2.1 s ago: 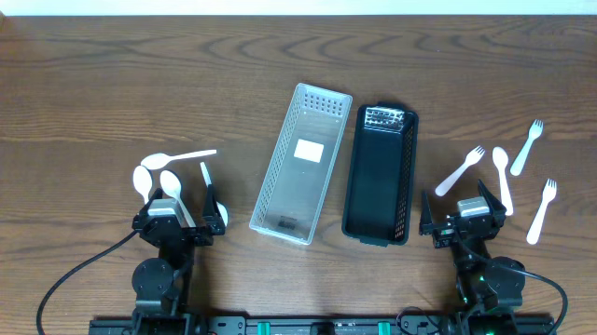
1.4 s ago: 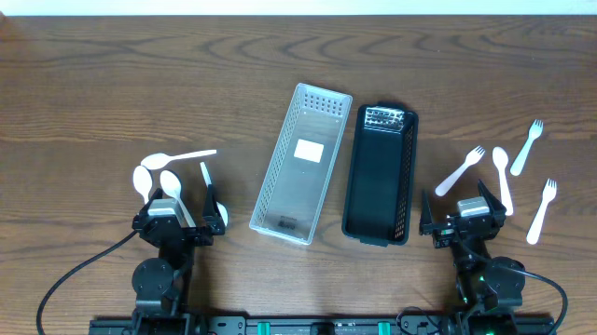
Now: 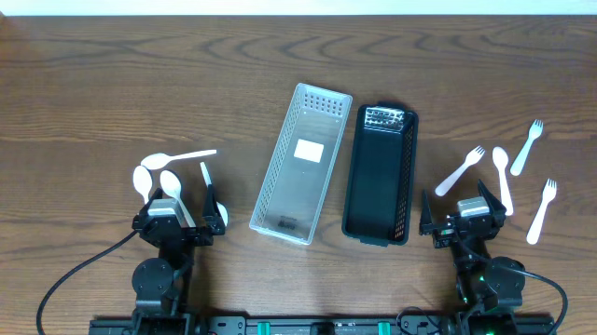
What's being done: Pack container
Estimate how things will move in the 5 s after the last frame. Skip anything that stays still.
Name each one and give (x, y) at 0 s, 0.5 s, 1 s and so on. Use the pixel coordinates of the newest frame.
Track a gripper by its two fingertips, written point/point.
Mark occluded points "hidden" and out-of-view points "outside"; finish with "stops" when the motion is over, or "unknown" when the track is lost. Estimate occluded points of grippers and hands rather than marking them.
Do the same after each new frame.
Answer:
robot's left gripper: (160, 191)/(209, 188) (159, 199)/(208, 194) (149, 168)/(203, 160) (181, 153)/(212, 149) (210, 160)/(211, 160) (233, 177)/(234, 177) (243, 192)/(244, 192) (263, 200)/(264, 201) (253, 185)/(254, 186) (252, 197)/(253, 198) (264, 210)/(264, 210)
robot's right gripper: (424, 192)/(476, 182) (418, 196)/(466, 188) (424, 178)/(474, 176) (433, 169)/(461, 169) (431, 170)/(440, 170) (417, 165)/(419, 165) (406, 159)/(408, 159) (405, 159)/(407, 159) (405, 159)/(407, 159) (406, 159)/(406, 159) (402, 152)/(403, 152)

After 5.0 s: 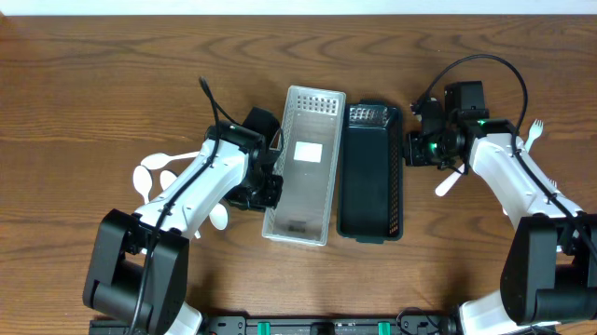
robot's left gripper: (264, 210)/(264, 210) (267, 217)/(268, 217) (270, 214)/(271, 214) (234, 166)/(270, 175) (198, 148)/(253, 157) stops
robot's right gripper: (402, 152)/(403, 152) (398, 150)/(399, 150) (397, 149)/(400, 148) (427, 144)/(449, 145) (479, 105)/(525, 120) (484, 126)/(518, 151) (459, 143)/(493, 167) (452, 145)/(486, 169) (457, 148)/(490, 171) (464, 155)/(481, 167) (468, 159)/(477, 165)

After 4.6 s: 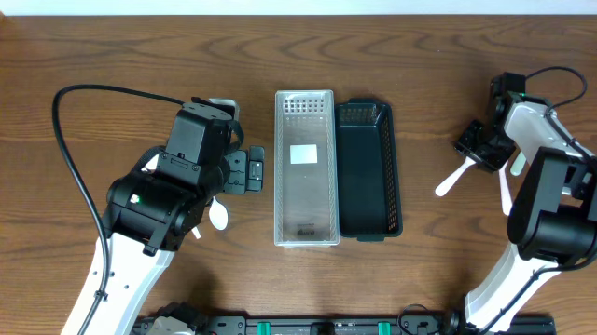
white plastic fork: (461, 171) (460, 178) (458, 184) (422, 145) (370, 169) (354, 181) stops
robot's left gripper: (202, 149)/(256, 156) (202, 149)/(256, 156) (201, 152)/(255, 158) (197, 155)/(251, 161) (196, 157)/(250, 163) stops
robot's right gripper: (464, 155)/(480, 166) (470, 159)/(476, 164) (468, 168)/(475, 173) (419, 107)/(429, 108) (366, 149)/(375, 149) (353, 156)/(382, 151) (486, 106)/(535, 114) (484, 139)/(523, 144) (480, 153)/(515, 157) (479, 159)/(512, 163) (487, 159)/(506, 161)

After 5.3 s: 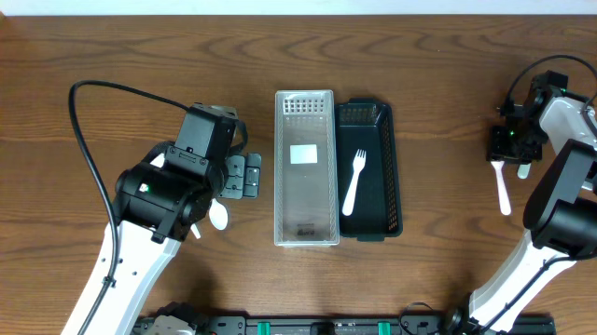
white plastic spoon: (500, 180) (493, 184) (446, 151) (382, 175) (370, 183) stops
robot's right gripper: (490, 159)/(502, 160) (485, 161)/(497, 165) (420, 95)/(434, 96) (357, 140)/(369, 140) (347, 153)/(379, 152) (427, 60)/(472, 70) (551, 90)/(590, 117) (526, 124)/(560, 145) (522, 128)/(553, 145) (528, 131)/(547, 141) (532, 128)/(547, 136)

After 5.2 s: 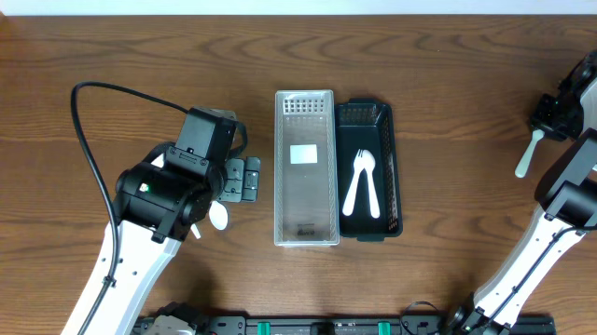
pale green plastic fork: (531, 149) (509, 139) (479, 136) (418, 161) (357, 185) (363, 197) stops
robot's right gripper: (534, 129)/(544, 134) (526, 132)/(533, 137) (483, 85)/(492, 88) (363, 101)/(373, 101) (350, 161)/(359, 160) (359, 111)/(392, 114) (544, 106)/(583, 136) (552, 165)/(591, 195) (548, 175)/(582, 200) (532, 182)/(564, 204) (537, 185)/(560, 200)

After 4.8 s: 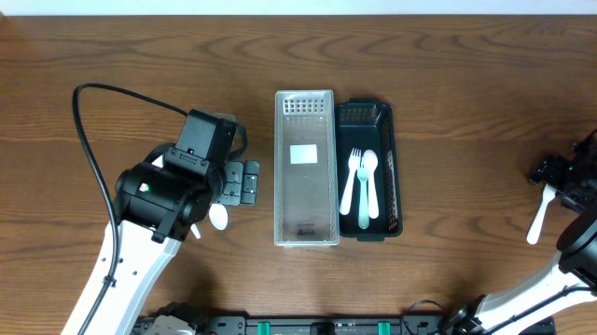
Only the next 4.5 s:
white plastic fork: (542, 211) (539, 209) (535, 206) (498, 162) (393, 137) (368, 182) stops
robot's left gripper: (192, 169)/(246, 176) (192, 169)/(246, 176) (192, 169)/(246, 176) (192, 169)/(246, 176) (192, 169)/(246, 176) (192, 169)/(246, 176) (173, 187)/(229, 190) (164, 188)/(212, 177) (190, 203)/(232, 195) (198, 204)/(235, 198)
robot's right gripper: (533, 182)/(563, 203) (540, 187)/(555, 197) (542, 186)/(549, 191) (508, 151)/(516, 155) (388, 109)/(397, 109) (354, 149)/(373, 148) (364, 126)/(409, 124) (469, 123)/(518, 139) (462, 134)/(509, 149) (461, 137)/(507, 152)

